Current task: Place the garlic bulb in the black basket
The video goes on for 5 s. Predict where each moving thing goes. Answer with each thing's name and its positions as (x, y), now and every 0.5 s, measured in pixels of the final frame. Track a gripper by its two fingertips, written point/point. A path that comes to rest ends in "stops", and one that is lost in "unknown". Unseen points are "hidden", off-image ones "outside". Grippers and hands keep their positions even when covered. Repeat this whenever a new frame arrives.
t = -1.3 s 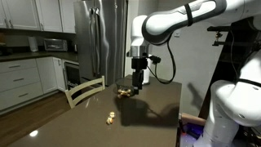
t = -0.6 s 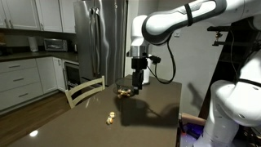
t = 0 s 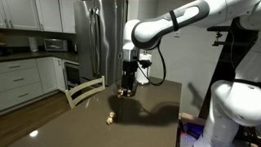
garlic bulb: (112, 115) (112, 115) (112, 115) (112, 115) (112, 115) (112, 115) (113, 115) (113, 114) (113, 111) (113, 100) (113, 89)
gripper: (131, 90)/(125, 95) (116, 96)/(110, 103) (111, 100)/(103, 107) (115, 103)/(107, 111) (116, 110)/(107, 116) (114, 113)/(108, 117) (116, 112)/(110, 117) (120, 111)/(112, 117) (118, 114)/(114, 117) (116, 113)/(114, 114) (112, 96)/(111, 96)

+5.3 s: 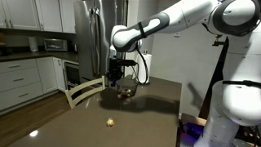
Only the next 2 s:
garlic bulb: (113, 84) (119, 80) (123, 80) (123, 85) (123, 91)
gripper: (114, 86)/(112, 87) (120, 80)/(119, 80) (126, 79)/(125, 79) (130, 80)/(125, 79) (128, 79)/(117, 78)

